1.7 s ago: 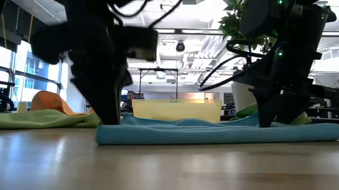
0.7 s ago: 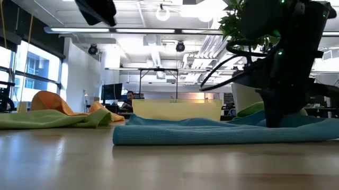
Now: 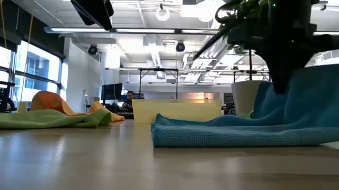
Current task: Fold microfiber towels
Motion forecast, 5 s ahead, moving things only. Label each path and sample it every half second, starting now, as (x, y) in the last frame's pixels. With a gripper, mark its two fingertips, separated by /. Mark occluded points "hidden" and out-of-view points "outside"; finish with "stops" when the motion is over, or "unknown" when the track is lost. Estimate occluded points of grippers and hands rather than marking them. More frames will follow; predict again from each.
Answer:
blue microfiber towel: (264, 117) (243, 114) (202, 109) (164, 107) (158, 111) (218, 111) (232, 105) (220, 108) (208, 110) (205, 119) (203, 125)
robot's left gripper: (110, 30)/(110, 30) (101, 30)/(101, 30) (90, 31)/(90, 31) (76, 27)/(76, 27) (65, 17)/(65, 17) (68, 2)/(68, 2) (69, 1)/(69, 1) (66, 1)/(66, 1) stops
robot's right gripper: (280, 95)/(280, 95) (233, 114)/(233, 114) (193, 86)/(193, 86) (164, 96)/(164, 96) (161, 91)/(161, 91) (247, 93)/(247, 93) (241, 80)/(241, 80) (201, 87)/(201, 87) (182, 87)/(189, 90) (184, 74)/(195, 78) (199, 57)/(205, 66)

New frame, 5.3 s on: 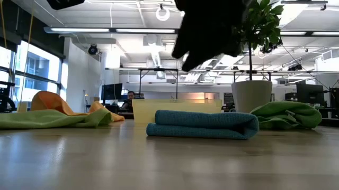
blue microfiber towel: (203, 125) (203, 125) (197, 124) (201, 112) (218, 89) (238, 75) (236, 83) (221, 91) (208, 88) (223, 77) (221, 62)
robot's left gripper: (63, 2)/outside (64, 4)/outside (64, 4)/outside outside outside (66, 8)/outside (77, 22)/(74, 14) (76, 22)/(73, 13) (60, 20)/(54, 11) (60, 20)/(55, 12) outside
robot's right gripper: (177, 58)/(185, 69) (198, 115)/(201, 115) (200, 148)/(205, 144) (208, 130)/(208, 130) (212, 55)/(212, 55) (239, 48)/(239, 48) (251, 55)/(251, 55) (200, 70)/(200, 70) (192, 76)/(192, 76) (217, 52)/(217, 52) (219, 35)/(220, 35)

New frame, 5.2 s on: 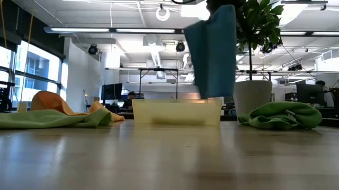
blue microfiber towel: (212, 54) (201, 45) (199, 41) (195, 46) (187, 58) (184, 61) (188, 60) (195, 59) (200, 75) (203, 90) (182, 108)
robot's left gripper: outside outside (192, 6)/(192, 7) (193, 9)/(193, 12) (191, 28)/(189, 33) (189, 31)/(189, 33) (190, 30)/(190, 30) (195, 32)/(195, 32) (223, 30)/(223, 29) (182, 75)/(183, 74) (163, 95)/(163, 95)
robot's right gripper: (208, 26)/(209, 26) (198, 13)/(198, 13) (198, 10)/(199, 10) (196, 14)/(196, 14) (189, 25)/(189, 25) (190, 28)/(190, 28) (209, 12)/(209, 20) outside outside stops

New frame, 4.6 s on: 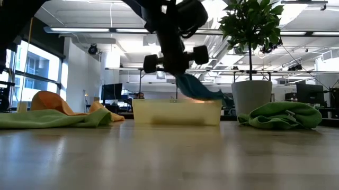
blue microfiber towel: (201, 91) (179, 111) (176, 110) (172, 115) stops
green microfiber towel: (281, 116) (281, 116) (281, 116) (281, 116) (281, 116) (281, 116) (282, 116) (275, 105) (265, 91) (243, 85) (230, 83)
robot's left gripper: (180, 77)/(180, 77) (164, 98)/(164, 98) (159, 92)/(168, 93) (158, 69)/(168, 68) (161, 38)/(167, 32) (158, 30)/(162, 23) (154, 32)/(157, 26) (152, 30)/(155, 24) (158, 37)/(161, 30) (183, 19)/(189, 11) (202, 36)/(210, 29)
robot's right gripper: outside outside outside outside/(241, 1) (293, 50)/(290, 55) (272, 93)/(267, 93) (282, 112)/(278, 111) (284, 94)/(284, 94) (248, 58)/(248, 58) (225, 37)/(225, 37) (216, 31)/(216, 31)

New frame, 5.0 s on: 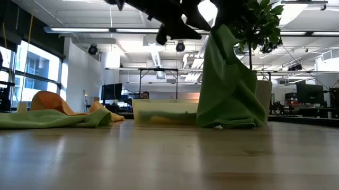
green microfiber towel: (230, 83) (230, 83) (229, 83) (229, 83) (228, 82) (221, 78) (190, 64) (179, 59) (171, 50) (174, 45) (193, 29)
robot's left gripper: (202, 36)/(210, 29) (207, 45)/(216, 42) (193, 65)/(202, 64) (199, 70)/(207, 68) (207, 70)/(208, 70) (197, 47)/(197, 47) outside outside outside outside outside
robot's right gripper: (216, 31)/(216, 31) (215, 31)/(215, 31) (219, 32)/(219, 32) (219, 32)/(219, 32) (219, 32)/(219, 32) (221, 22)/(221, 22) outside outside outside outside outside

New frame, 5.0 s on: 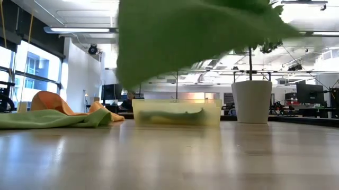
green microfiber towel: (193, 29) (188, 40) (182, 51) (178, 60) (180, 68) (179, 93) (185, 111) (183, 118) (181, 122) (180, 125) (180, 126)
robot's left gripper: outside outside outside outside outside (102, 27)/(102, 27) (115, 76)/(115, 76) (126, 94)/(126, 94) (123, 106)/(123, 106) (126, 103)/(122, 106) (118, 90)/(109, 92)
robot's right gripper: outside outside outside outside outside (265, 50)/(265, 50) (242, 78)/(242, 78) (230, 107)/(230, 107) (217, 107)/(217, 107) (225, 107)/(221, 106) (248, 78)/(246, 80)

